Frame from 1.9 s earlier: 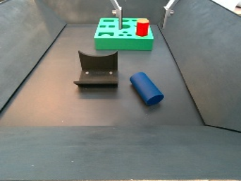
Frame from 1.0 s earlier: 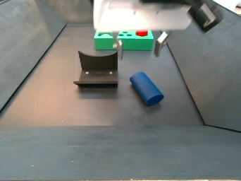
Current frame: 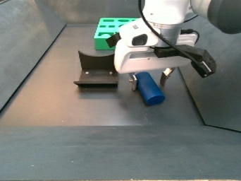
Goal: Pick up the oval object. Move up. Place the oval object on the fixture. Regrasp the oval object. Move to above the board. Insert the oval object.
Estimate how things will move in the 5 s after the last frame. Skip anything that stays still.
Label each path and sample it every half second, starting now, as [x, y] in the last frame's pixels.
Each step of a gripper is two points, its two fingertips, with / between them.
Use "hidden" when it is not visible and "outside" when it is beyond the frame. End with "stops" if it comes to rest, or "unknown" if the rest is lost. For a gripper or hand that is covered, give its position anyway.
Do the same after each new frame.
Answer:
blue oval peg: [149, 88] [153, 88] [155, 85] [154, 85] [157, 74] [160, 60] [164, 40] [160, 23] [138, 20] [120, 19] [107, 19]
gripper: [136, 88]/[160, 84] [142, 87]/[153, 85] [143, 84]/[154, 82] [143, 84]/[154, 82] [144, 73]/[156, 71] [145, 60]/[158, 59] [149, 40]/[163, 40] [145, 25]/[160, 25] [125, 21]/[140, 22] [110, 19]/[124, 21] [98, 19]/[112, 20]

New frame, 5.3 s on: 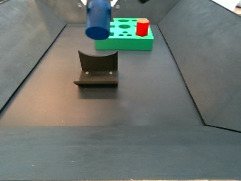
blue oval peg: [99, 19] [96, 19] [96, 30] [97, 53] [97, 64] stops
gripper: [91, 18]/[105, 19] [90, 16]/[104, 17] [90, 24]/[104, 25] [91, 49]/[104, 49] [91, 59]/[103, 59] [84, 59]/[110, 58] [80, 43]/[109, 43] [77, 21]/[108, 21] [79, 5]/[110, 4] [79, 7]/[110, 4] [79, 8]/[110, 5]

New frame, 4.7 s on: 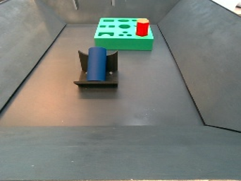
blue oval peg: [97, 64] [97, 64] [97, 64] [97, 64] [97, 64] [97, 64] [97, 64] [97, 63] [96, 59] [95, 51] [93, 29]
gripper: [79, 8]/[110, 5] [79, 8]/[111, 5] [79, 6]/[112, 5] [79, 5]/[113, 3] [79, 5]/[113, 2] [84, 30]/[115, 27] [86, 50]/[114, 47] [86, 62]/[113, 59] [91, 61]/[107, 60] [90, 48]/[103, 47] [87, 26]/[101, 25]

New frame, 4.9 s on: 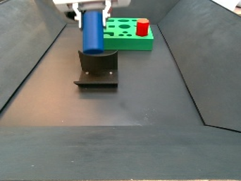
blue oval peg: [93, 33] [92, 13] hidden hidden hidden hidden hidden hidden [127, 1] [125, 5] [123, 9]
gripper: [87, 31]/[101, 30] [85, 6]/[100, 4] outside outside outside outside outside outside outside outside [118, 5]/[126, 5]

